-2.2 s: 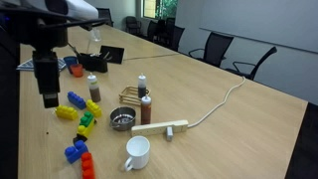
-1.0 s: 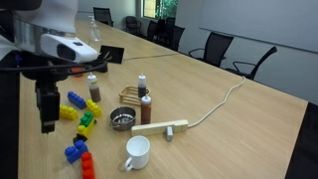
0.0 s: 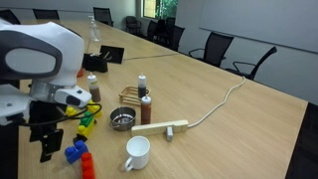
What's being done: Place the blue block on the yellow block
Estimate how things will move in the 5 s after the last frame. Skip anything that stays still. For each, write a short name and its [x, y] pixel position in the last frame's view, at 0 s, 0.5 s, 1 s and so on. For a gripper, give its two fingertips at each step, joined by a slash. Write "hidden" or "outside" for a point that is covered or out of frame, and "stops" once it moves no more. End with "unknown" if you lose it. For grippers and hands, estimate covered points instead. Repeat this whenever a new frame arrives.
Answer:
short blue block: [76, 152] [76, 152] [76, 152] [76, 152] [76, 152] [76, 152] [75, 151] [74, 149] [72, 146] [61, 135] [50, 123]
black robot gripper: [45, 161]/[41, 139] [52, 161]/[45, 139] [58, 161]/[50, 140] [76, 157]/[66, 140] [83, 154]/[72, 140] [85, 151]/[76, 143] [84, 150]/[75, 142] [82, 149]/[74, 141] [80, 146]/[72, 139] [69, 134]/[60, 127] [58, 122]/[49, 116]

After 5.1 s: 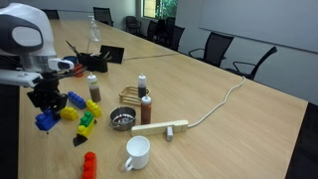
short blue block: [47, 120] [48, 119] [53, 107] [55, 99] [56, 100] [56, 100] [59, 99] [61, 98] [62, 98] [61, 100] [61, 102]
black robot gripper: [55, 118]/[46, 112] [56, 119]/[47, 112] [61, 106]/[49, 103] [62, 98]/[50, 98] [62, 99]/[51, 100] [62, 99]/[51, 100] [63, 97]/[53, 99] [64, 95]/[54, 99] [65, 94]/[55, 98] [64, 96]/[54, 100] [64, 98]/[53, 102]

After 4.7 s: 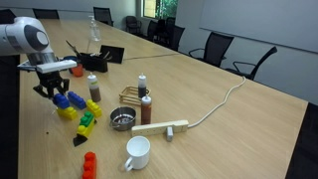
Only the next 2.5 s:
black robot gripper: [64, 97]/[53, 101] [64, 99]/[53, 103] [66, 99]/[55, 103] [67, 100]/[56, 104] [66, 96]/[52, 102] [67, 86]/[45, 93]

